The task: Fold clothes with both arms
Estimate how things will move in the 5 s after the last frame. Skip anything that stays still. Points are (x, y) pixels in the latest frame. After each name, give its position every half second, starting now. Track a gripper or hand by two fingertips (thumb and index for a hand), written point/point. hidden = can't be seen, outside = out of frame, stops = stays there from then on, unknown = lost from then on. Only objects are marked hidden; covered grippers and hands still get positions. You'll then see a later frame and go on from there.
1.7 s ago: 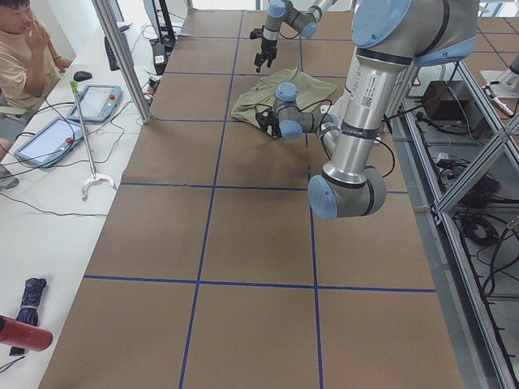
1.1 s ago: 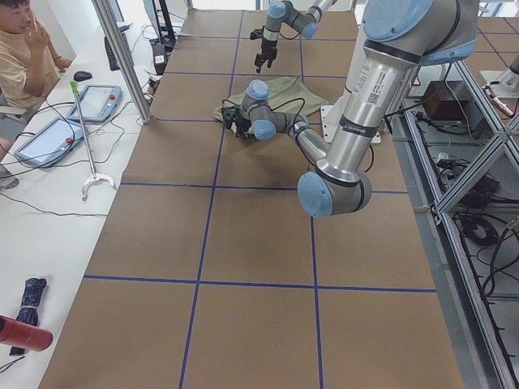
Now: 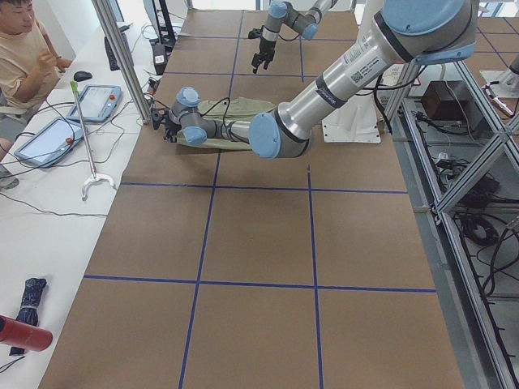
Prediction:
human hand on the left: (47, 54)/(55, 59) (61, 74)/(66, 80) (61, 77)/(65, 83) (60, 77)/(64, 84) (51, 82)/(54, 90) (24, 104)/(27, 111) (12, 113)/(15, 119) (11, 113)/(13, 119) (18, 114)/(21, 121) (26, 116)/(30, 122) (26, 115)/(30, 122)
human hand on the right: (67, 61)/(72, 64) (68, 61)/(72, 65) (66, 62)/(70, 66) (66, 62)/(70, 66) (64, 63)/(68, 68) (57, 67)/(61, 73) (56, 68)/(60, 74) (60, 67)/(63, 74) (62, 66)/(65, 72) stops
robot's left gripper: (166, 139)/(166, 139) (166, 143)/(166, 136) (181, 151)/(180, 139) (187, 156)/(186, 144) (188, 156)/(188, 144) (190, 155)/(190, 143) (191, 154)/(190, 142) (193, 145)/(192, 133) (195, 142)/(194, 130) (197, 140)/(196, 128) (199, 137)/(199, 124)
robot's right gripper: (255, 75)/(265, 71) (258, 82)/(267, 77) (268, 99)/(271, 91) (274, 106)/(270, 96) (276, 111)/(269, 100) (277, 115)/(269, 104) (273, 107)/(265, 96) (274, 93)/(266, 83) (264, 104)/(257, 93) (252, 111)/(247, 99) (244, 99)/(238, 87)

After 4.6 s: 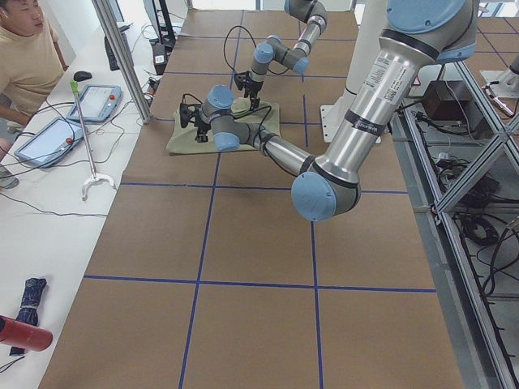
olive green shirt: (227, 126) (227, 126) (227, 126) (227, 126) (227, 126) (227, 126) (230, 125) (235, 123) (240, 122) (244, 120) (245, 120)
human hand on the left: (27, 116)/(31, 122) (26, 115)/(30, 122) (26, 114)/(29, 122) (25, 114)/(27, 122) (23, 114)/(26, 122) (27, 115)/(30, 122) (27, 115)/(29, 122) (23, 114)/(25, 121) (18, 113)/(20, 120) (18, 113)/(20, 120) (22, 116)/(24, 122)
robot's left gripper: (197, 140)/(196, 127) (199, 137)/(199, 124) (203, 133)/(202, 120) (205, 131)/(204, 119) (205, 131)/(204, 119) (205, 131)/(204, 118) (205, 132)/(205, 119) (211, 130)/(209, 118) (253, 124)/(249, 114) (279, 125)/(273, 115) (291, 133)/(285, 125)
robot's right gripper: (251, 111)/(246, 99) (243, 97)/(237, 86) (235, 98)/(232, 87) (245, 105)/(252, 97) (259, 108)/(269, 103) (264, 110)/(273, 106) (266, 109)/(269, 107) (269, 105)/(270, 105) (282, 99)/(283, 99) (287, 96)/(287, 96) (288, 95)/(289, 95)

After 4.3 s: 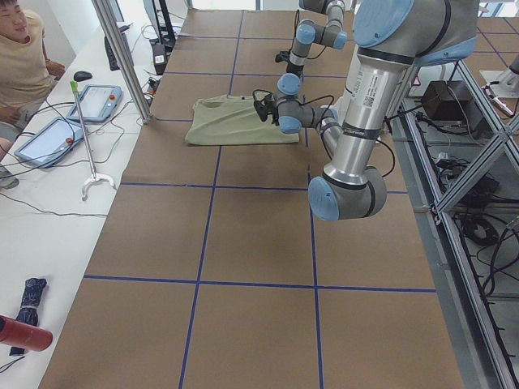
human hand on the left: (16, 112)/(18, 119) (20, 114)/(22, 121) (24, 117)/(27, 124) (27, 118)/(29, 125) (26, 119)/(29, 125) (26, 119)/(28, 125) (23, 117)/(25, 124) (20, 116)/(22, 122) (18, 114)/(20, 121) (24, 114)/(25, 121) (29, 114)/(31, 122)
robot's left gripper: (272, 123)/(266, 113) (286, 129)/(279, 121) (297, 137)/(290, 129) (301, 141)/(295, 134) (303, 142)/(298, 137) (301, 139)/(301, 139) (304, 133)/(304, 133) (311, 113)/(311, 113) (283, 102)/(283, 101) (247, 107)/(247, 106) (225, 116)/(225, 116)
robot's right gripper: (286, 97)/(286, 97) (288, 95)/(288, 95) (288, 95)/(289, 95) (288, 95)/(289, 95) (289, 96)/(290, 95) (290, 96)/(290, 95) (298, 96)/(298, 96) (304, 92)/(305, 91) (282, 81)/(283, 81) (255, 82)/(256, 82) (234, 90)/(234, 90)

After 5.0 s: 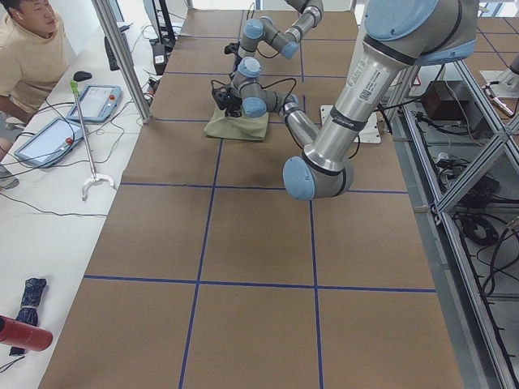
human hand on the left: (29, 114)/(31, 122) (30, 113)/(32, 120) (30, 112)/(33, 118) (31, 110)/(34, 116) (30, 112)/(32, 118) (25, 115)/(27, 121) (21, 99)/(25, 103) (19, 70)/(24, 69) (17, 40)/(23, 35) (29, 42)/(35, 38) (56, 79)/(62, 84)
robot's left gripper: (225, 116)/(225, 116) (200, 128)/(199, 124) (194, 132)/(192, 120) (200, 151)/(202, 139) (203, 188)/(209, 175) (231, 217)/(240, 202) (234, 239)/(246, 216) (231, 252)/(244, 228) (235, 254)/(244, 229) stops
robot's right gripper: (234, 90)/(235, 90) (212, 90)/(215, 88) (200, 74)/(207, 68) (210, 54)/(215, 48) (233, 32)/(234, 26) (259, 25)/(258, 19) (265, 23)/(263, 17) (263, 22)/(262, 16) (265, 19)/(264, 13) stops

